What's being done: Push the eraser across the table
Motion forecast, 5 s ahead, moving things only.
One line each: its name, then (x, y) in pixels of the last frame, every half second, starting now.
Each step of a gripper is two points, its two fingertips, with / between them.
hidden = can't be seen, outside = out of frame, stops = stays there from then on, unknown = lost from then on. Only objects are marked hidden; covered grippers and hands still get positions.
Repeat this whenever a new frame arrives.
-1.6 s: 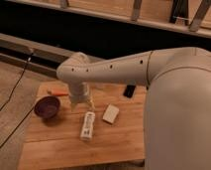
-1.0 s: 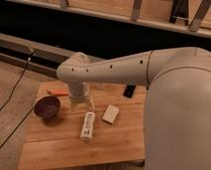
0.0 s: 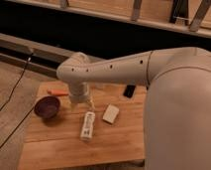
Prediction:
robot's right gripper: (73, 113)/(94, 111) (73, 113)/(94, 111) (73, 113)/(94, 111) (73, 113)/(94, 111) (73, 113)/(94, 111) (75, 112)/(96, 109) (93, 103)/(110, 101) (105, 98)/(121, 97) (109, 96)/(124, 94) (114, 92)/(119, 92) (122, 91)/(123, 91)

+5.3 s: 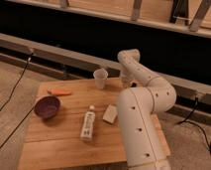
black eraser: (130, 90) (130, 90) (130, 90) (131, 90) (133, 90) (135, 90) (139, 89) stops
robot's right gripper: (126, 92)/(127, 92) (132, 92)/(133, 92) (133, 91)/(134, 91) (127, 89)/(128, 89) (128, 94)/(129, 93) (130, 95)/(131, 95) (136, 93)/(137, 92) (142, 91)/(143, 91) (133, 90)/(140, 88) (128, 91)/(141, 87) (128, 91)/(141, 87)

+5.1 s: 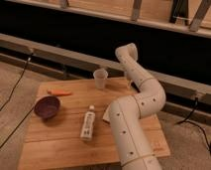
black eraser: (138, 89) (138, 89) (139, 89) (140, 90) (140, 90) (139, 89) (139, 89) hidden hidden hidden (151, 93)
robot's right gripper: (128, 91)/(141, 87) (128, 91)/(141, 87) (129, 95)/(142, 90) (133, 93)/(146, 88) (134, 92)/(146, 87) (129, 90)/(142, 85) (117, 89)/(130, 84) (114, 90)/(127, 87) (116, 94)/(129, 91) (125, 94)/(137, 91) (136, 95)/(149, 93)

